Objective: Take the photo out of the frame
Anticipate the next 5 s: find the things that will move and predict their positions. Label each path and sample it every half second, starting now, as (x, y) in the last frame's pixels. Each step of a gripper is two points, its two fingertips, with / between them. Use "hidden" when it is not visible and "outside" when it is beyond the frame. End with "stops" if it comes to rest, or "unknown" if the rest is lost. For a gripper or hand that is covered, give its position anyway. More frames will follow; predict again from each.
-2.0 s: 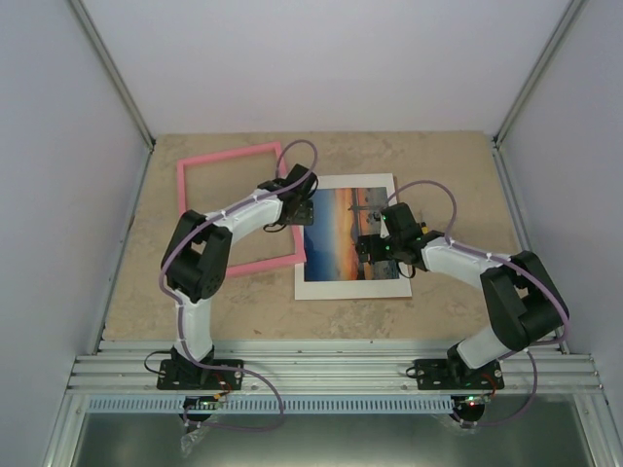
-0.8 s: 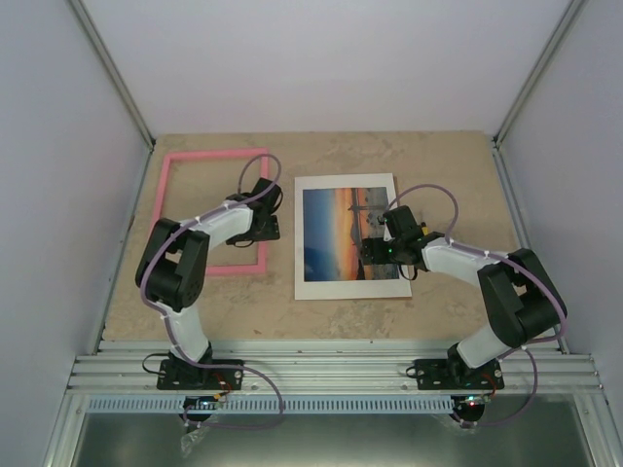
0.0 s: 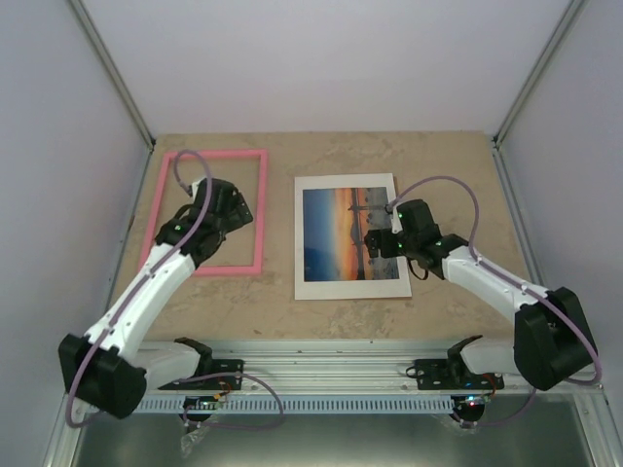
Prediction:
robot's left gripper: (204, 219)/(240, 204) (206, 224)/(239, 206) (256, 244)/(284, 230) (273, 257)/(299, 242) (285, 263)/(310, 248) (295, 264)/(318, 248) (296, 264)/(319, 248) (302, 263)/(325, 248) (312, 263)/(337, 249) (317, 261)/(343, 248) (290, 271)/(317, 258)
robot's right gripper: (365, 239)/(398, 235) (375, 236)/(408, 230) (380, 228)/(414, 222) (376, 236)/(407, 227) (371, 246)/(401, 236) (366, 250)/(394, 240) (365, 251)/(393, 240) (365, 251)/(393, 240) (365, 251)/(393, 240) (365, 251)/(393, 241) (360, 258)/(387, 247)

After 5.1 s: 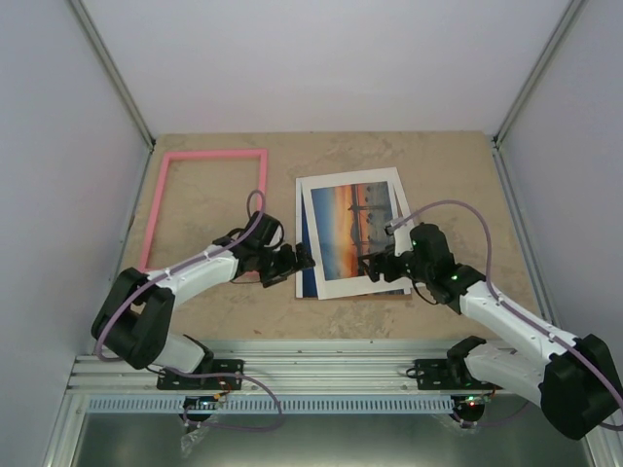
robot's left gripper: (287, 277)/(315, 264) (288, 288)/(315, 274) (294, 289)/(318, 277) (296, 291)/(318, 279) (297, 292)/(319, 280) (299, 292)/(321, 281) (302, 289)/(322, 279) (305, 277)/(319, 267) (302, 257)/(310, 250) (308, 246)/(313, 242) (310, 242)/(310, 242)

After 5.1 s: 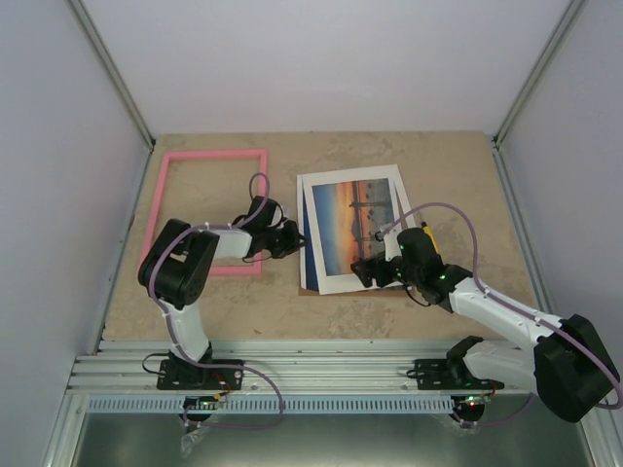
sunset photo: (353, 230) (335, 232) (287, 208) (245, 176) (263, 160) (305, 187) (310, 214) (310, 222) (323, 217) (328, 211) (342, 208)
robot's left gripper: (308, 242)/(308, 242) (291, 242)/(291, 242) (262, 232)/(262, 232) (231, 193)/(231, 193) (244, 180)/(244, 180) (274, 198)/(274, 198) (266, 220)/(266, 220) (264, 227)/(264, 227) (259, 214)/(268, 225) (228, 188)/(267, 208) (212, 196)/(253, 204)
robot's right gripper: (352, 267)/(378, 256) (350, 265)/(377, 253) (349, 263)/(375, 251) (342, 235)/(368, 220) (342, 209)/(371, 186) (353, 209)/(383, 180) (373, 204)/(402, 176) (372, 205)/(379, 195) (377, 208)/(378, 207) (375, 200)/(376, 200) (391, 204)/(391, 204)

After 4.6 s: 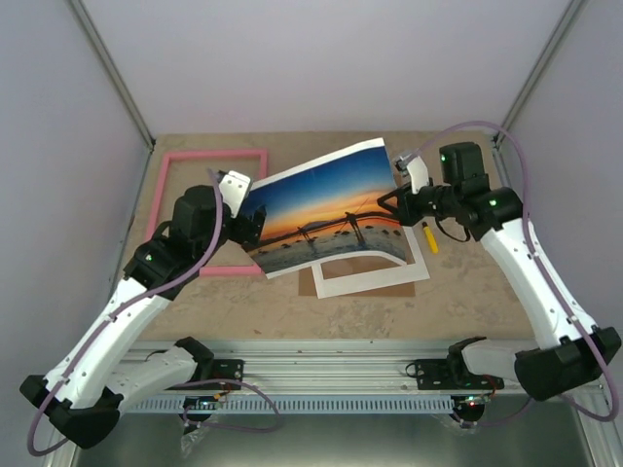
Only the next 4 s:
sunset photo: (327, 210) (347, 207) (338, 233) (335, 247) stops
robot's left gripper: (223, 189)/(264, 207) (208, 205)/(248, 208) (206, 209)/(244, 209) (200, 210)/(239, 207) (201, 211)/(239, 207) (178, 212)/(215, 199) (135, 215)/(174, 197) (142, 222)/(178, 204) (143, 222)/(177, 204)
robot's right gripper: (379, 201)/(380, 201) (395, 207)/(395, 207) (390, 228)/(390, 228) (387, 236)/(388, 236) (389, 234)/(398, 235) (402, 213)/(433, 211) (439, 210)/(480, 204) (447, 209)/(490, 207) (450, 210)/(493, 208)

